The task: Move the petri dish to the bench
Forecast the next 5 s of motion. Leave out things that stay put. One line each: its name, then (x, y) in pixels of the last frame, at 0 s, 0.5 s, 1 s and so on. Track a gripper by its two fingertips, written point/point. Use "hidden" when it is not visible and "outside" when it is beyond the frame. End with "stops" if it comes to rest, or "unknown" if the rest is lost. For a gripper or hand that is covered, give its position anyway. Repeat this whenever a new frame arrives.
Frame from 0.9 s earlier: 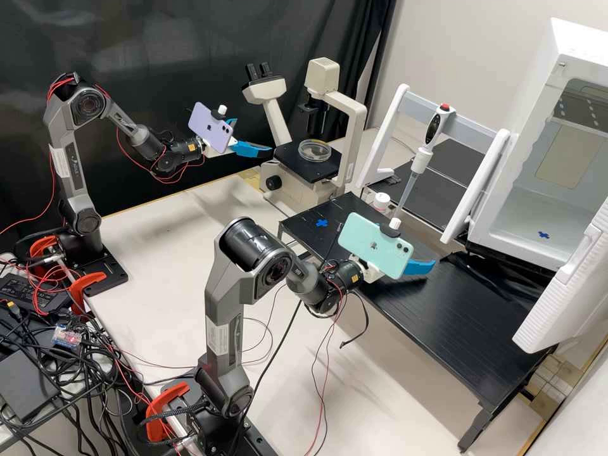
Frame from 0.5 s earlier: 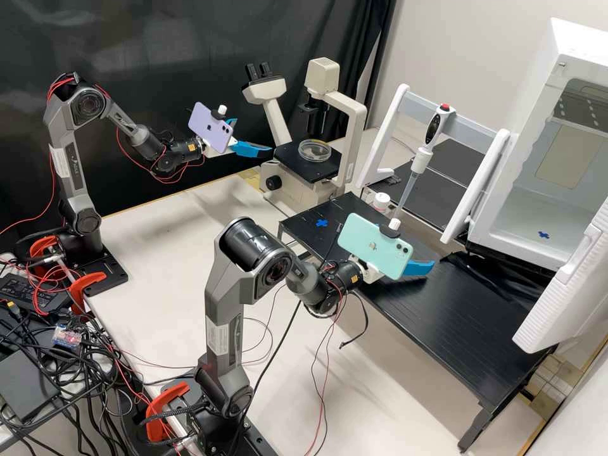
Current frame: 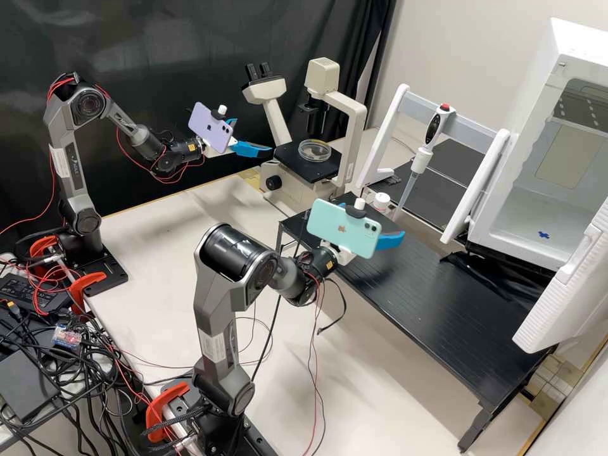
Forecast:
robot's right gripper: (405, 238)/(347, 207) (359, 176)/(297, 161) (339, 144)/(280, 137) (336, 140)/(281, 132) (341, 150)/(289, 138) (327, 157)/(304, 150) (326, 163)/(302, 156) (326, 162)/(302, 155) (327, 164)/(303, 157) (325, 167)/(301, 160) (333, 182)/(306, 174)

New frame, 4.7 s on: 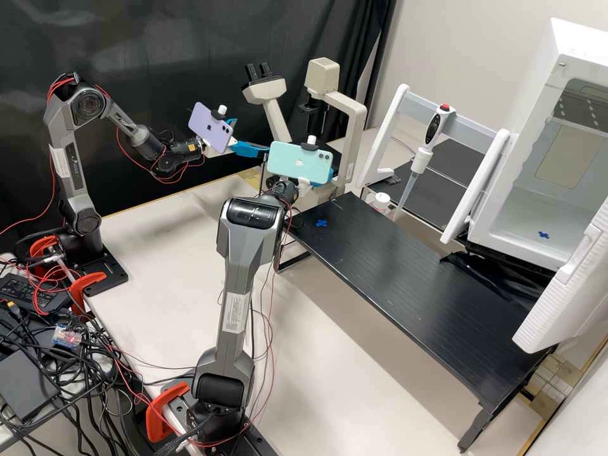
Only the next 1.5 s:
robot's right gripper: (327, 168)/(302, 160) (340, 190)/(313, 181) (333, 220)/(306, 211) (352, 231)/(294, 210)

